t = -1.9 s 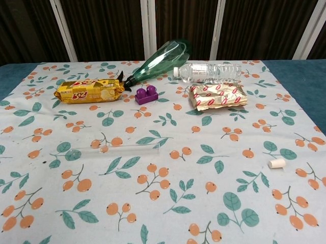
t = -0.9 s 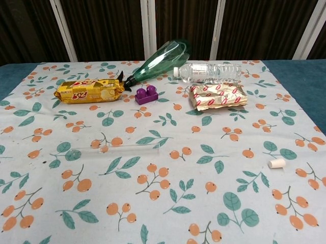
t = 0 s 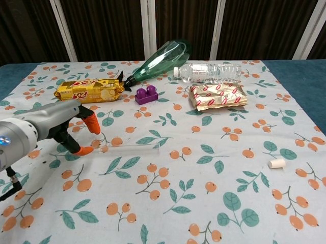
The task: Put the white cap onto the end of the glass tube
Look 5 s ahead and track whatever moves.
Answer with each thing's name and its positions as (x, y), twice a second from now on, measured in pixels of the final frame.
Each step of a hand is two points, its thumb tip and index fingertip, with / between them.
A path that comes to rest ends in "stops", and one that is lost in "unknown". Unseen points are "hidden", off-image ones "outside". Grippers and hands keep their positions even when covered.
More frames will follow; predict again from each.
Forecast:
clear glass tube: (115, 151) (118, 150) (118, 150) (118, 150) (118, 150) (122, 140) (124, 121) (116, 105) (109, 97) (111, 89) (111, 86)
left robot hand: (92, 149)/(98, 133) (109, 151)/(112, 139) (113, 155)/(115, 144) (114, 155)/(116, 145) (114, 155)/(116, 146) (118, 146)/(119, 136) (119, 129)/(119, 118) (110, 113)/(110, 103) (103, 105)/(103, 94) (104, 97)/(104, 87) (105, 94)/(105, 84)
right robot hand: outside outside outside outside outside outside outside outside outside (301, 136)/(283, 106) (293, 159)/(278, 137)

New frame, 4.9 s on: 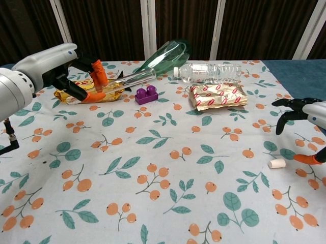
clear glass tube: (111, 87) (111, 85) (111, 83) (109, 83) (107, 84) (109, 84) (131, 90) (153, 94) (161, 96) (172, 93) (174, 95)
white cap: (277, 164) (277, 164) (277, 164) (277, 164) (277, 163) (276, 158) (283, 115) (276, 78) (251, 68) (231, 65) (229, 66)
left robot hand: (104, 95)/(104, 85) (105, 92)/(105, 83) (104, 90)/(104, 80) (102, 91)/(103, 81) (101, 91)/(101, 81) (103, 91)/(103, 82) (125, 98)/(124, 88) (149, 102)/(147, 93) (157, 104)/(155, 96) (168, 101)/(166, 94) (171, 103)/(168, 96)
right robot hand: (294, 157)/(278, 134) (289, 166)/(277, 146) (286, 172)/(276, 156) (284, 171)/(275, 155) (281, 170)/(276, 158) (281, 164)/(276, 152) (286, 122)/(283, 110) (280, 84)/(277, 72) (255, 74)/(252, 62) (235, 71)/(231, 58) (233, 72)/(230, 59)

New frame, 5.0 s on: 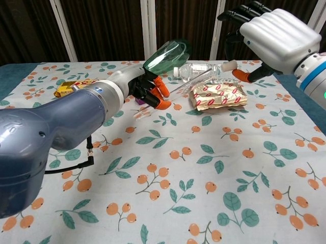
clear glass tube: (174, 95) (176, 94) (176, 96) (178, 98) (179, 99) (180, 100) (182, 100) (180, 101) (169, 117) (156, 131) (142, 136)
white cap: (229, 66) (225, 67) (224, 69) (224, 73) (223, 76) (222, 77) (224, 78) (225, 88) (213, 120) (199, 137) (183, 144)
left robot hand: (171, 103)/(168, 96) (172, 103)/(169, 96) (174, 105)/(170, 98) (175, 105)/(172, 98) (176, 106)/(173, 99) (178, 107)/(175, 100) (180, 107)/(176, 100) (178, 108)/(175, 101) (169, 121)/(166, 113) (154, 134)/(153, 126) (133, 137)/(135, 127)
right robot hand: (233, 72)/(230, 59) (229, 73)/(225, 61) (229, 75)/(225, 63) (229, 79)/(225, 67) (228, 82)/(224, 70) (226, 82)/(222, 71) (229, 82)/(221, 67) (236, 85)/(214, 49) (251, 92)/(229, 56) (256, 91)/(235, 55) (259, 87)/(240, 50)

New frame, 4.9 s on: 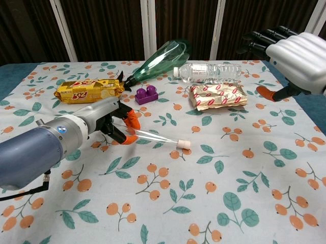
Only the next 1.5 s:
clear glass tube: (142, 135) (141, 141) stops
left robot hand: (137, 137)/(138, 129) (118, 135)/(121, 119) (98, 115)/(105, 89) outside
right robot hand: (258, 88)/(238, 52) (266, 83)/(248, 43) (280, 80)/(268, 32) outside

